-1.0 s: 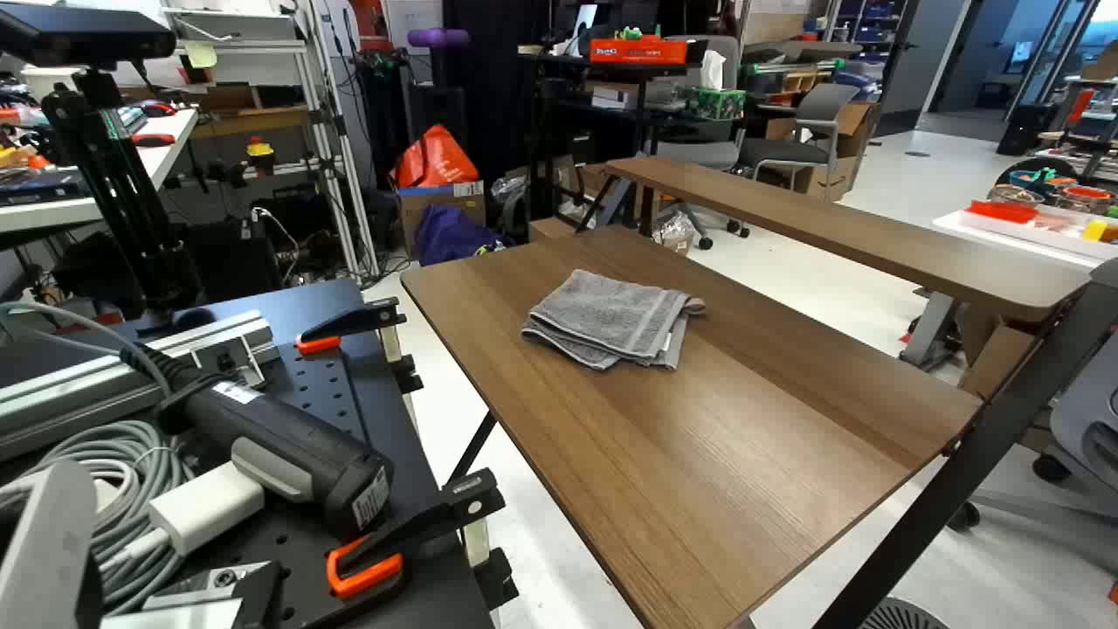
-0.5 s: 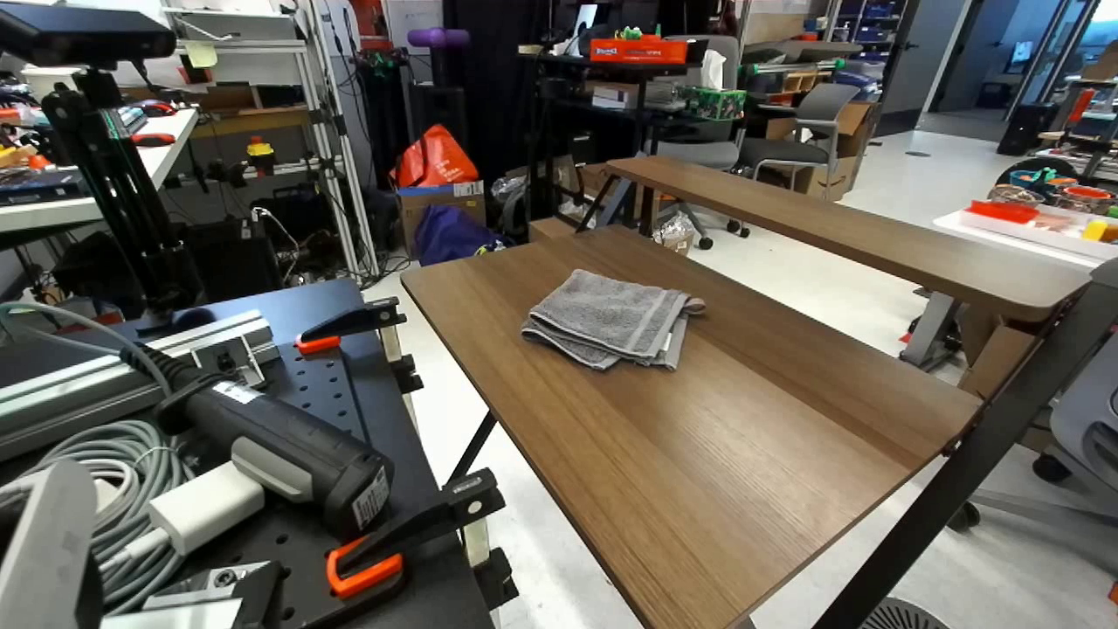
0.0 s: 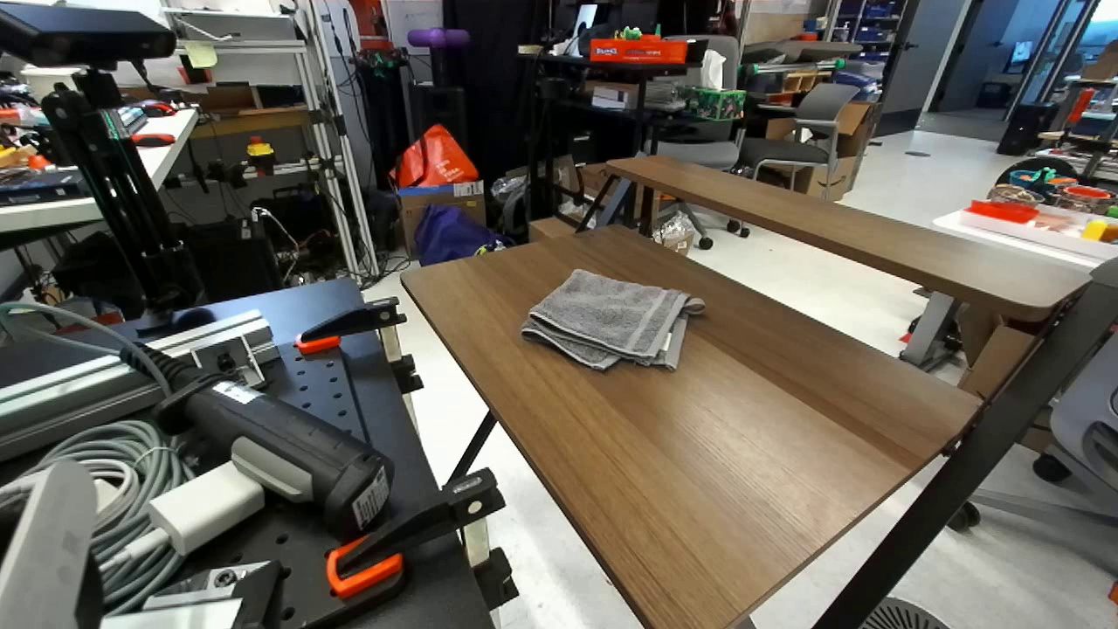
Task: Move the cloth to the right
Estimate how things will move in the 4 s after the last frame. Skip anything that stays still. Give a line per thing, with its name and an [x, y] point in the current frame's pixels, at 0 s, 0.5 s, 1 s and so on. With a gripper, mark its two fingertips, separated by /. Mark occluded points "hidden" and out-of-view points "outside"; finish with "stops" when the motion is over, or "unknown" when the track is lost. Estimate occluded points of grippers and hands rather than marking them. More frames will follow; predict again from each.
folded gray cloth: [613, 320] [613, 320] [613, 320] [613, 320] [613, 320] [617, 321] [641, 340] [694, 391] [730, 428]
gripper: outside [540, 144]/[515, 133] [564, 278]/[544, 250] [584, 320]/[568, 289] [615, 310]/[599, 279] [625, 329]/[611, 299] [646, 343]/[632, 312] [706, 401]/[692, 362] [745, 428]/[733, 381]

